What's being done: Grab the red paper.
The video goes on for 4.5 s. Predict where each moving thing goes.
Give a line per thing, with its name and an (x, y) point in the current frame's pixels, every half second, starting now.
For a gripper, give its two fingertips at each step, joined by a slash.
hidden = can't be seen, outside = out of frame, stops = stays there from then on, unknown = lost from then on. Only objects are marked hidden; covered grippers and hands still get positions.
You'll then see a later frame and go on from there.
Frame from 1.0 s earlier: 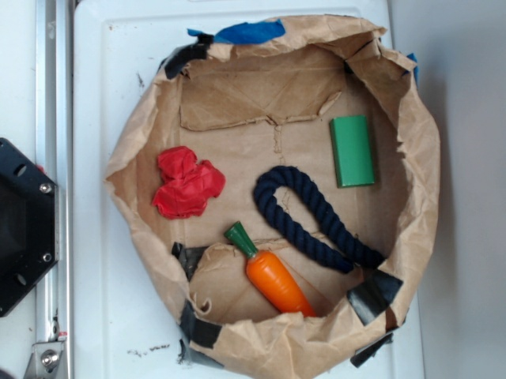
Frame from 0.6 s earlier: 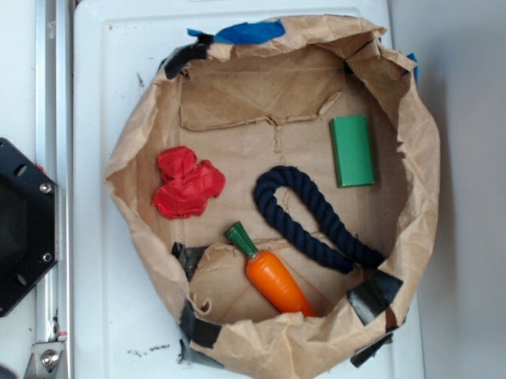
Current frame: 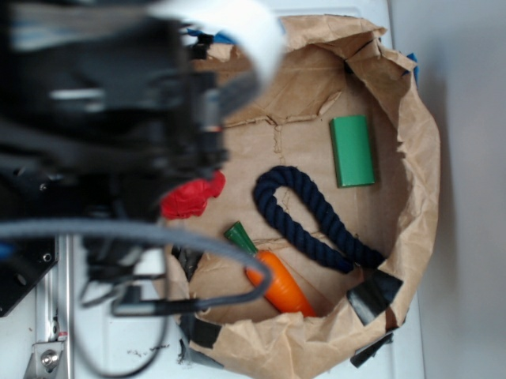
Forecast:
crumpled red paper: (187, 183) (187, 183) (187, 183) (187, 183) (187, 183) (187, 183) (192, 178) (204, 165) (216, 151) (226, 141)
orange toy carrot: (274, 276) (274, 276) (274, 276) (274, 276) (274, 276) (274, 276) (276, 276) (278, 275) (281, 273) (284, 272)
robot's right gripper: (149, 118)/(149, 236) (213, 137)/(215, 232) (232, 125)/(236, 204) (228, 145)/(233, 218) (216, 151)/(215, 224) (215, 151)/(215, 224) (211, 163)/(211, 234) (194, 182)/(190, 250) (211, 152)/(209, 217) (240, 133)/(240, 182)

